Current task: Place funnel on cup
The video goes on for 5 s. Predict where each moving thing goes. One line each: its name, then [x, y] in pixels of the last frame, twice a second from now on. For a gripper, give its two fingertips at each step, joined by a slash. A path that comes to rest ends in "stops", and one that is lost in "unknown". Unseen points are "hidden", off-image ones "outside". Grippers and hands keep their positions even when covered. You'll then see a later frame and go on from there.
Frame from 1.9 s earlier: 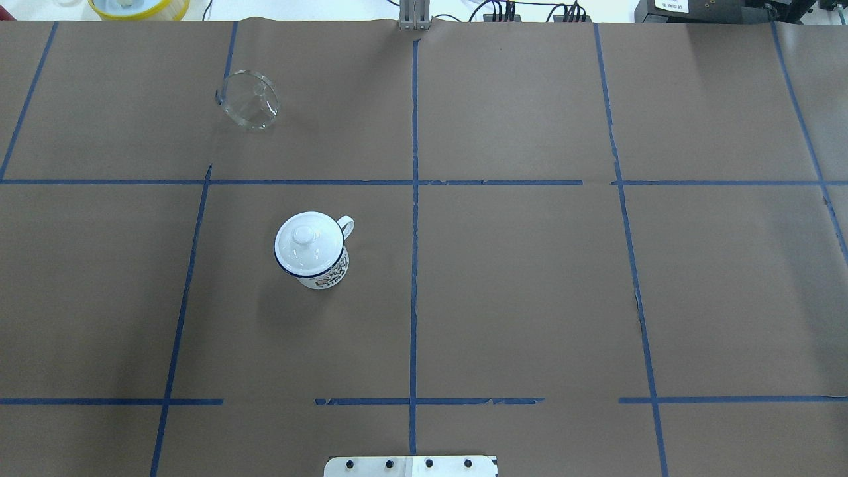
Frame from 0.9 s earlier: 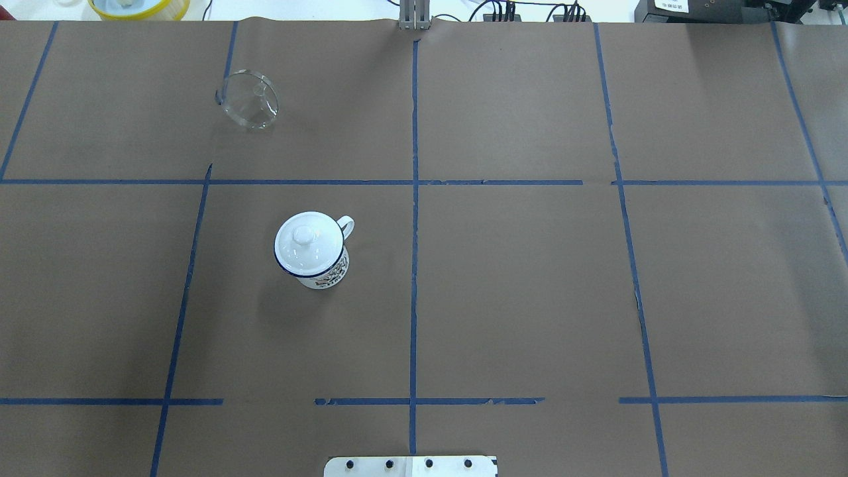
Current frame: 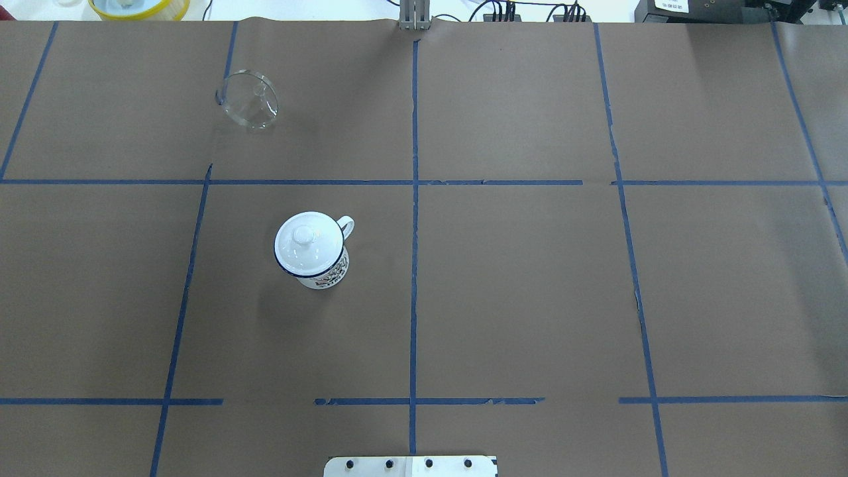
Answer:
white round lid with knob: [309, 242] [309, 242] [309, 242] [309, 242] [309, 242] [309, 242] [309, 242] [310, 243] [308, 238] [253, 235] [204, 254]
robot's left gripper: outside outside/[12, 55] [147, 140]/[205, 129] [246, 207]/[304, 193] [270, 235]/[326, 220] [274, 236]/[330, 223] [279, 244]/[334, 231] [285, 246]/[331, 235] [298, 240]/[319, 235] [245, 219]/[268, 215] [174, 260]/[196, 260]

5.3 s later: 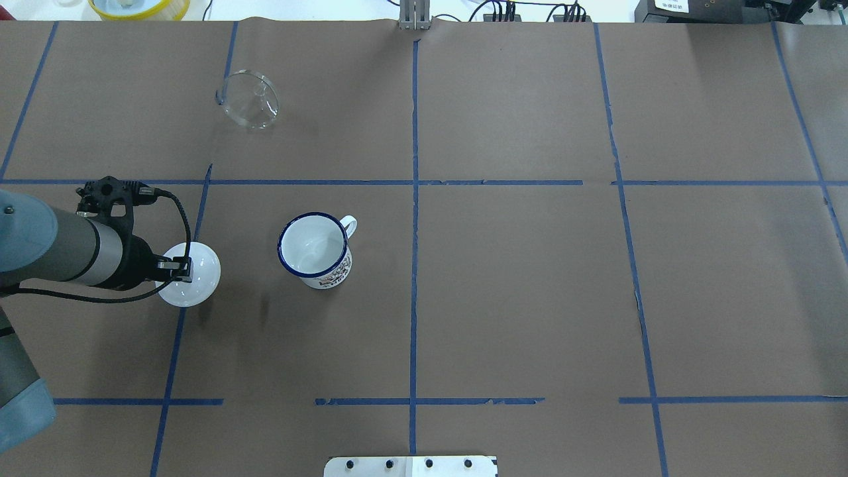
white round lid with knob: [187, 274] [204, 284] [210, 286] stops
robot's left gripper: [170, 275]/[190, 275] [188, 286]/[208, 286] [197, 289]/[215, 290] [196, 285]/[226, 286] [168, 225]/[219, 216] [201, 155]/[232, 115] [240, 108]/[246, 61] [232, 103]/[233, 62] [243, 95]/[244, 58] [248, 82]/[248, 69] [248, 78]/[248, 73]

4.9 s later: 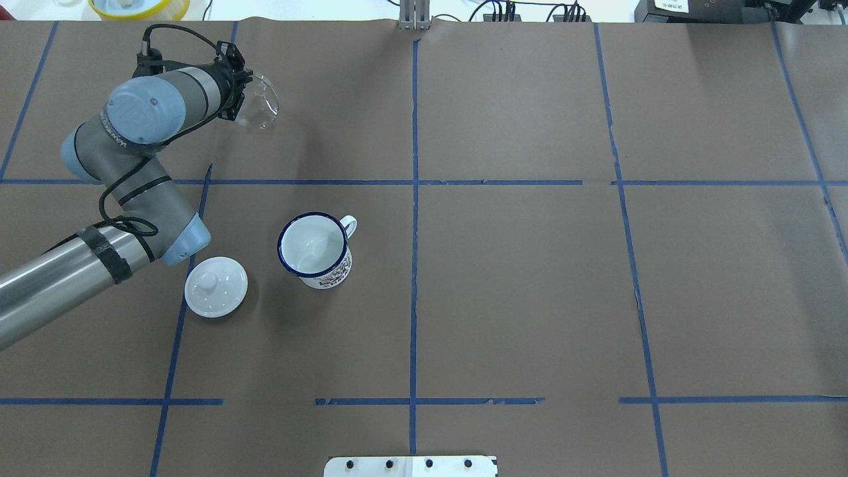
clear glass funnel: [252, 101] [251, 101] [251, 101] [249, 100] [246, 83] [239, 99] [225, 168] [257, 217] [285, 236] [296, 238] [308, 241]
robot's left gripper: [248, 77]/[248, 73] [248, 77]/[248, 66] [243, 81]/[244, 66] [245, 75]/[245, 72] [254, 48]/[254, 45] [242, 45]/[244, 43] [244, 133]/[246, 133] [303, 216]/[306, 216] [326, 222]/[328, 222] [333, 227]/[335, 227] [333, 229]/[340, 228]

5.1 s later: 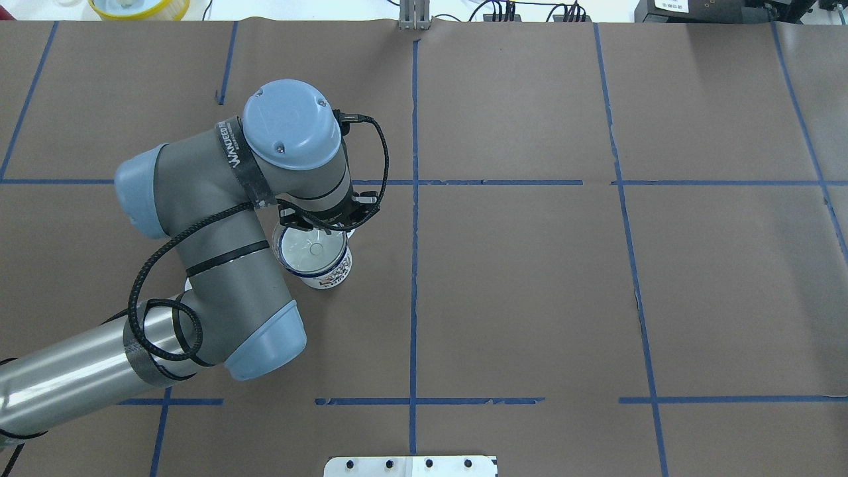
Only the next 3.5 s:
robot's left gripper: [331, 228]/[346, 226] [290, 212]/[348, 206] [118, 115]/[180, 126] outside outside outside outside outside

